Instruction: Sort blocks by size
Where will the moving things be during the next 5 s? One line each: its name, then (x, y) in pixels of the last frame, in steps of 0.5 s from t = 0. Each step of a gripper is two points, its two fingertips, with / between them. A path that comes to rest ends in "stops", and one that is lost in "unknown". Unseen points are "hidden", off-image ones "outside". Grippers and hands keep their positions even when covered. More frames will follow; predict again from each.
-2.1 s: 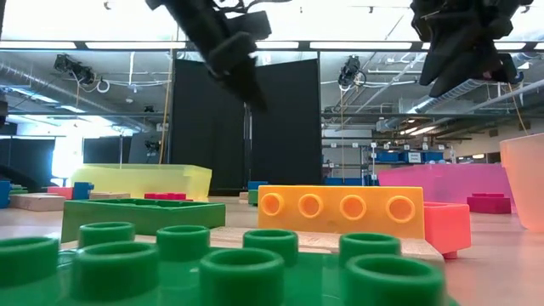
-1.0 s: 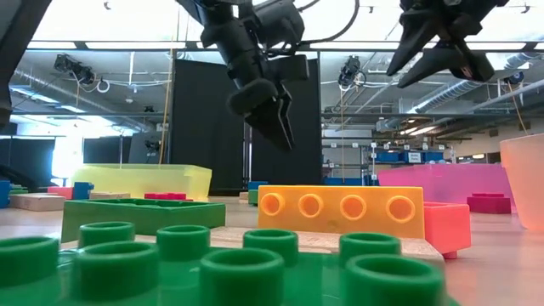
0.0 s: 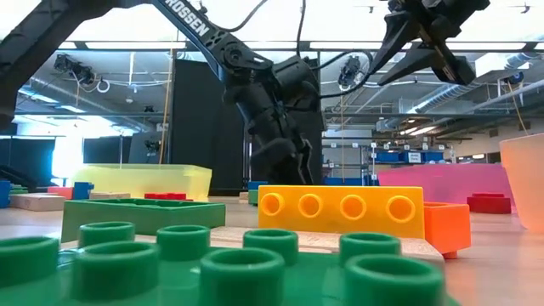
small green toy brick: hidden hidden (313, 100) (276, 39) (280, 37) (285, 35) (291, 33) (302, 35) (395, 29) hidden hidden
robot's left gripper: (313, 197)/(307, 204) (315, 193)/(315, 193) (303, 98)/(309, 94) (260, 47)/(269, 42) (274, 39)/(287, 29) (275, 42)/(287, 34) (281, 43)/(293, 36) (288, 45)/(302, 34) (286, 40)/(300, 30) (292, 34)/(306, 21) (292, 34)/(306, 21)
robot's right gripper: (370, 76)/(379, 86) (388, 75)/(398, 86) (442, 27)/(446, 36) (432, 14)/(433, 19) (342, 20)/(358, 51) outside/(317, 34) (286, 19)/(298, 52) (287, 23)/(292, 38) (349, 28)/(354, 43) outside outside

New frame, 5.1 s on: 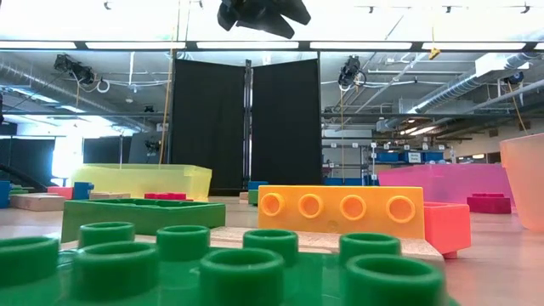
wooden block: (41, 202) (41, 202) (41, 202) (41, 202) (41, 202) (41, 202) (41, 202) (41, 202) (68, 192) (146, 122) (226, 47)
robot's left gripper: (292, 34)/(306, 21) (290, 31)/(304, 17) (217, 79)/(228, 67) (197, 148)/(216, 127) (201, 155)/(222, 137) (115, 179)/(119, 186) (89, 186)/(42, 191) (64, 211)/(15, 216) (77, 203)/(57, 206) (169, 113)/(163, 113) (243, 28)/(245, 21)
robot's right gripper: outside outside outside outside outside outside outside outside outside outside outside/(345, 10)

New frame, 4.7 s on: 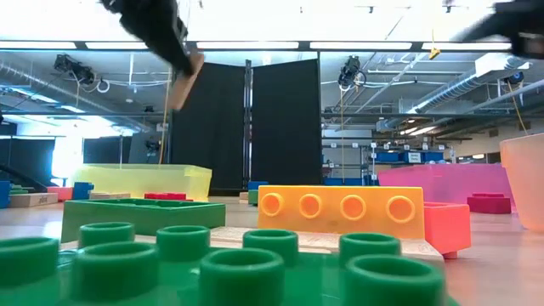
wooden block: (185, 81) (252, 25) (196, 99) (151, 140) hidden hidden hidden hidden hidden hidden hidden
robot's left gripper: (198, 75)/(196, 72) (253, 21)/(257, 14) (194, 100)/(200, 98) (146, 144)/(154, 145) (134, 172)/(143, 175) (132, 183)/(143, 188) (139, 155)/(152, 159) (160, 108)/(171, 107) (165, 115)/(174, 109) (168, 111)/(177, 105) (169, 111)/(177, 104)
robot's right gripper: (440, 10)/(450, 47) outside/(321, 6) outside/(318, 13) (312, 10)/(320, 36) (305, 31)/(315, 52) (304, 32)/(315, 53) (303, 42)/(313, 59) (294, 37)/(307, 52) (294, 91)/(313, 97) (324, 159)/(340, 157) (333, 195)/(349, 191)

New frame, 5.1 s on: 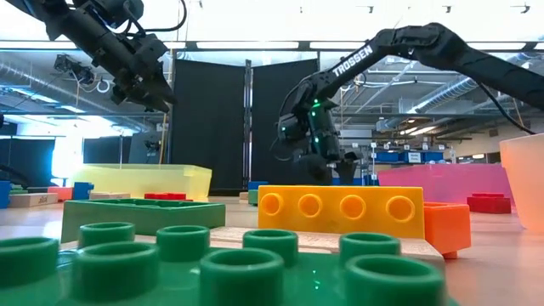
robot's left gripper: (169, 111)/(177, 104) (181, 99)/(187, 87) (182, 93)/(185, 77) (187, 76)/(182, 59) (188, 60)/(180, 39) (188, 59)/(180, 38) (189, 56)/(182, 35) (190, 55)/(182, 34) (188, 58)/(180, 37) (175, 73)/(165, 52) (174, 73)/(164, 53)
robot's right gripper: (333, 199)/(349, 195) (341, 196)/(349, 194) (341, 100)/(350, 101) outside outside outside outside outside outside/(368, 10) (423, 132)/(407, 161) (438, 164)/(388, 178)

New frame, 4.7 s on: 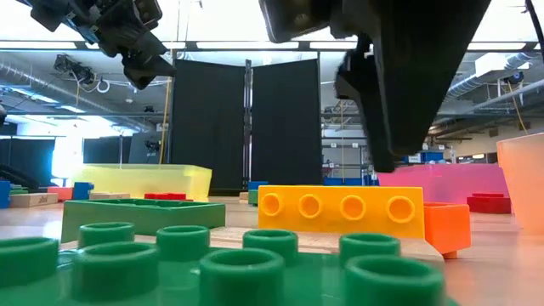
square orange toy brick: (441, 229) (433, 228) (424, 227) (411, 209) (377, 124) (343, 39) (344, 51) (388, 98) (417, 128) hidden hidden
long yellow toy brick: (341, 212) (333, 212) (325, 212) (319, 212) stops
robot's left gripper: (174, 73)/(164, 53) (174, 74)/(164, 53) (174, 74)/(165, 51) (189, 50)/(182, 24) (199, 27)/(192, 0) (208, 15)/outside (200, 29)/(199, 13) (175, 44)/(177, 34) (169, 50)/(175, 43) stops
robot's right gripper: (411, 146)/(389, 166) (425, 170)/(368, 174) (470, 261)/(390, 238) (454, 252)/(408, 239) (375, 67)/(368, 75) (335, 21)/(342, 30) (337, 56)/(348, 60) (381, 104)/(393, 103) (426, 152)/(444, 150) (432, 182)/(451, 179) (421, 160)/(440, 160)

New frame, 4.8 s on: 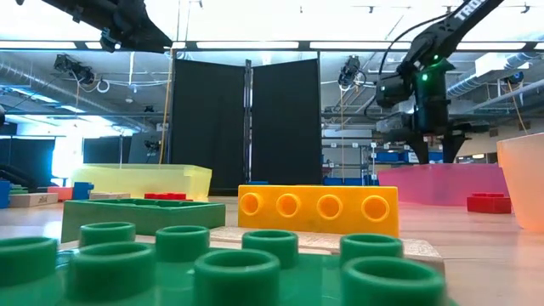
red toy brick: (166, 200) (166, 200) (166, 200) (166, 200) (166, 200) (166, 200) (166, 200) (166, 200) (166, 200) (166, 200) (224, 119)
robot's left gripper: (166, 51)/(173, 46) (166, 51)/(173, 46) (169, 50)/(175, 46) (181, 49)/(184, 43) (197, 31)/(193, 24) (224, 56)/(208, 49) (217, 125)/(183, 118) (195, 193)/(152, 196) (186, 216)/(139, 224) (181, 221)/(151, 227) (259, 132)/(249, 133)
robot's right gripper: (428, 174)/(447, 172) (412, 139)/(429, 142) (405, 125)/(414, 131) (378, 81)/(381, 90) (429, 51)/(427, 61) (456, 47)/(451, 57) (490, 47)/(480, 58) (499, 46)/(488, 57) (490, 48)/(480, 59) (483, 50)/(474, 60) (480, 49)/(472, 58)

